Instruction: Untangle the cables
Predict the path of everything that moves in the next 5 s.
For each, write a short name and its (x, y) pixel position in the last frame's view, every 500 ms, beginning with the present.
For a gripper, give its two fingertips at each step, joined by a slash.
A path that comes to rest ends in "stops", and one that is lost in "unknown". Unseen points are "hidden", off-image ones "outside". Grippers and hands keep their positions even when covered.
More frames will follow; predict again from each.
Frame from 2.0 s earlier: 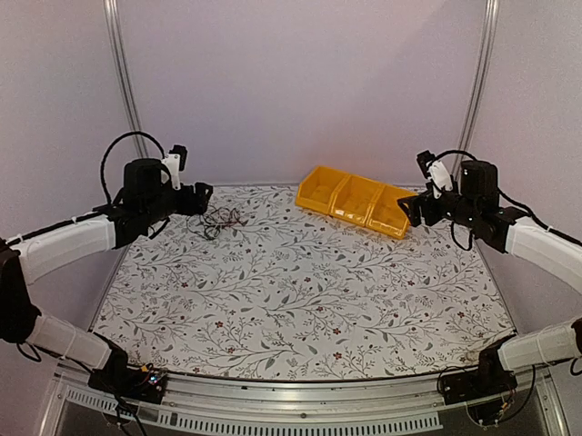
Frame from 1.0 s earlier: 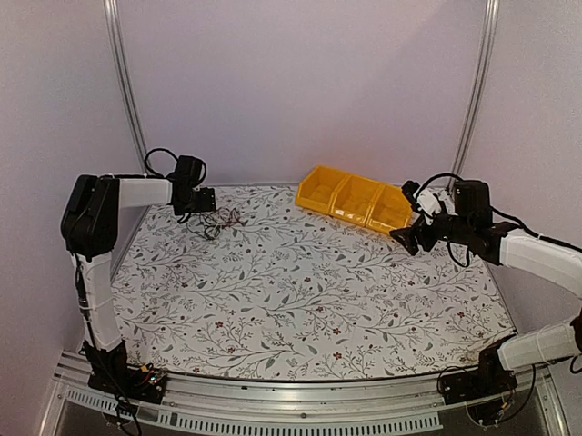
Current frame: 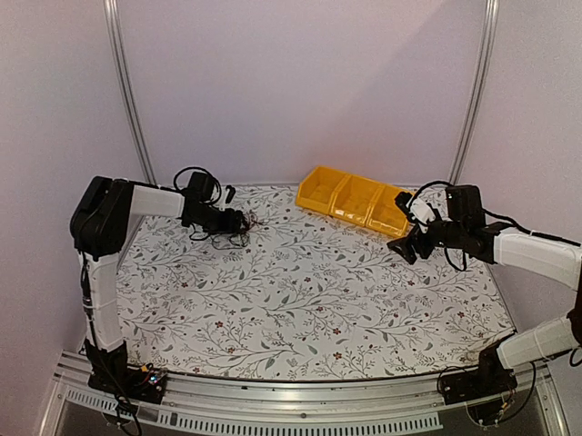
black cable: (228, 233) (275, 278) (284, 282) (284, 282) (284, 282) (286, 283) (292, 288) stops
red cable: (242, 223) (290, 270) (299, 282) (299, 282) (299, 282) (302, 285) (308, 291) stops
white cable: (236, 227) (284, 274) (293, 281) (293, 281) (294, 280) (300, 271) (309, 257) (308, 260) (309, 251) (325, 219) (390, 142)
white cable: (234, 229) (280, 277) (289, 283) (289, 283) (289, 283) (291, 285) (296, 288) stops
short white cable: (231, 231) (277, 278) (286, 284) (286, 284) (286, 284) (287, 286) (292, 290) stops
robot's left gripper: (231, 229)/(249, 228) (269, 258)/(285, 265) (254, 244)/(267, 250) (298, 240)/(315, 246) (316, 264)/(326, 267) (324, 245)/(324, 245) (324, 237)/(325, 237) (321, 244)/(321, 245) (317, 233)/(322, 238) (316, 263)/(318, 263) (306, 269)/(307, 269)
robot's right gripper: (389, 244)/(408, 219) (386, 251)/(405, 225) (378, 261)/(389, 237) (366, 262)/(373, 247) (366, 262)/(374, 246) (366, 260)/(374, 244) (341, 215)/(346, 188) (328, 244)/(328, 221) (327, 231)/(327, 230) (337, 170)/(337, 170) (400, 52)/(400, 52)

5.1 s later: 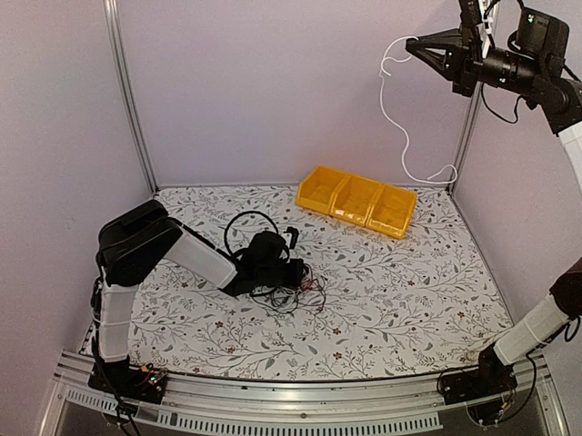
white cable: (403, 126) (358, 142) (393, 149) (374, 163) (383, 168) (404, 145) (406, 165) (410, 150) (403, 137) (396, 157) (393, 178)
robot's left gripper: (306, 270)/(306, 270) (311, 250)/(321, 252) (301, 191)/(321, 202) (253, 192)/(274, 203) (250, 180)/(274, 192) (249, 180)/(273, 192) (250, 181)/(274, 193) stops
robot's right gripper: (407, 46)/(407, 46) (401, 80)/(401, 80) (397, 98)/(397, 98) (401, 121)/(402, 120) (410, 125)/(410, 125) (418, 102)/(419, 102) (411, 134)/(412, 134) (420, 106)/(420, 106) (423, 88)/(423, 88) (420, 93)/(420, 93) (406, 138)/(406, 138)

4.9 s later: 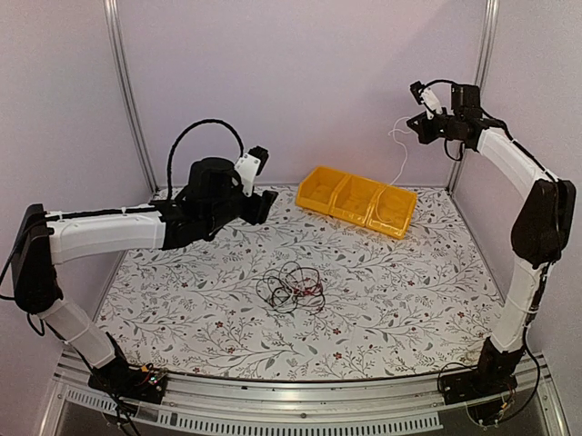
black cable: (286, 289) (286, 289) (286, 289) (286, 289) (286, 289) (286, 289) (286, 289) (286, 289) (286, 289) (278, 293) (267, 297)
red cable: (306, 290) (306, 290) (306, 290) (306, 290) (306, 290) (306, 290) (306, 290) (306, 290) (306, 290) (296, 295) (284, 302)
white cable: (393, 173) (392, 193) (389, 210) stops
white cable: (293, 290) (293, 290) (293, 290) (293, 290) (293, 290) (293, 290) (293, 290) (293, 290) (293, 290) (286, 285) (277, 278)
short white cable: (287, 292) (287, 292) (287, 292) (287, 292) (287, 292) (287, 292) (287, 292) (287, 292) (287, 292) (280, 295) (269, 300)
robot's left gripper: (252, 183)/(276, 196) (252, 183)/(276, 196) (256, 186)/(281, 200) (264, 193)/(286, 207) (258, 192)/(292, 202) (232, 183)/(265, 194) (222, 199)/(246, 202) (218, 186)/(240, 184) (215, 183)/(233, 178) (216, 182)/(234, 178) (223, 180)/(241, 182)
robot's right gripper: (409, 123)/(410, 123) (403, 166)/(403, 166) (396, 196)/(396, 196) (392, 204)/(401, 200) (405, 175)/(416, 169) (380, 230)/(386, 216) (309, 268)/(308, 258) (289, 299)/(286, 288) (291, 303)/(287, 293) (288, 297)/(288, 297) (279, 257)/(278, 257)

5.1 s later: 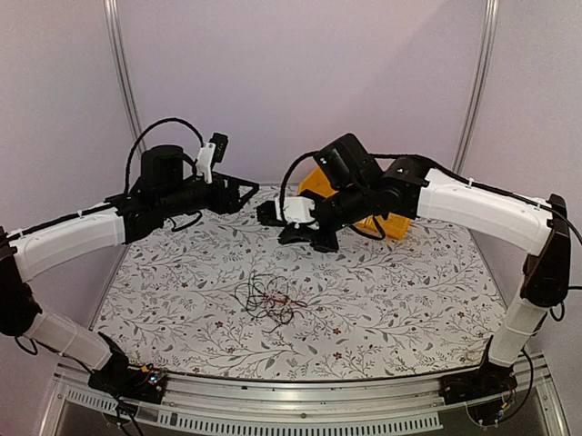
red cable: (280, 303) (276, 313) stops
white cable: (275, 276) (283, 259) (292, 249) (310, 220) (348, 174) (370, 163) (385, 168) (394, 167) (399, 177) (393, 192) (387, 198)
short white cable: (266, 302) (261, 310) (261, 310) (263, 311) (260, 315) stops
robot's left gripper: (238, 182)/(257, 187) (255, 242)/(270, 257) (295, 247)/(308, 258) (321, 240)/(321, 241) (317, 255)/(320, 257) (303, 271)/(307, 274) (302, 195)/(318, 204) (277, 186)/(296, 198) (269, 192)/(287, 204) stops
robot's right gripper: (282, 240)/(282, 240) (299, 220)/(299, 220) (302, 221)/(302, 220) (328, 154)/(328, 153) (350, 108)/(350, 107) (366, 90)/(366, 89) (380, 108)/(380, 108) (401, 108)/(401, 107) (407, 124)/(407, 124) (399, 156)/(399, 156) (391, 159)/(391, 159)

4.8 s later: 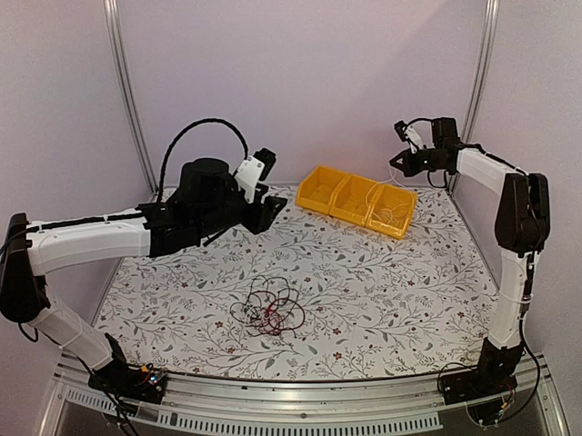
white cable: (387, 199) (386, 197) (384, 203) (390, 204) (392, 204) (390, 213) stops
robot's left gripper: (267, 190)/(285, 203) (267, 191)/(285, 203) (267, 191)/(285, 204) (268, 192)/(286, 204) (270, 194)/(288, 207) (271, 198)/(289, 211) (278, 205)/(295, 219) (277, 214)/(295, 227) (251, 268)/(266, 274) (230, 299)/(247, 305) (243, 314)/(245, 315)
robot's right gripper: (393, 162)/(393, 162) (388, 159)/(388, 159) (387, 169)/(387, 169) (407, 180)/(407, 180) (411, 179)/(411, 179) (399, 200)/(399, 200) (399, 201)/(406, 198) (407, 173)/(415, 169) (379, 215)/(384, 203) (370, 220)/(373, 209) (364, 231)/(367, 219)

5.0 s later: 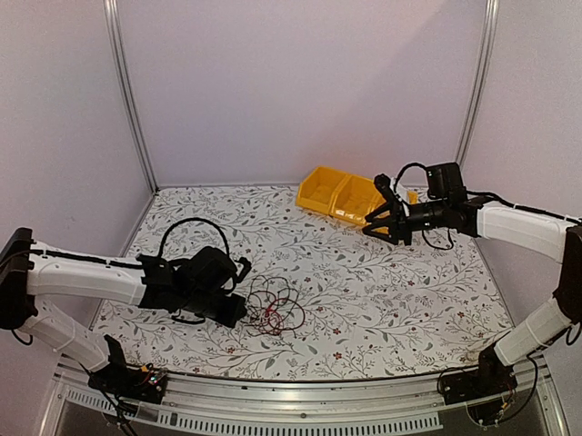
short white cable: (257, 315) (257, 259) (264, 244) (266, 243) (268, 242) (271, 234) (288, 205) (315, 184) stops
robot's left gripper: (244, 313)/(245, 314) (248, 242)/(248, 242) (252, 226)/(252, 226) (253, 227)/(254, 227) (256, 234)/(257, 234) (253, 233)/(253, 233) (231, 252)/(232, 252) (243, 253)/(253, 256) (276, 278)/(285, 282) (264, 292)/(274, 298) (294, 299)/(304, 306)
robot's right gripper: (364, 231)/(366, 220) (349, 218)/(350, 205) (288, 244)/(285, 225) (289, 245)/(290, 224) (289, 242)/(291, 222) (287, 245)/(287, 245) (327, 183)/(327, 183) (334, 146)/(334, 145) (327, 147)/(327, 147) (328, 145)/(328, 145) (329, 140)/(329, 140)

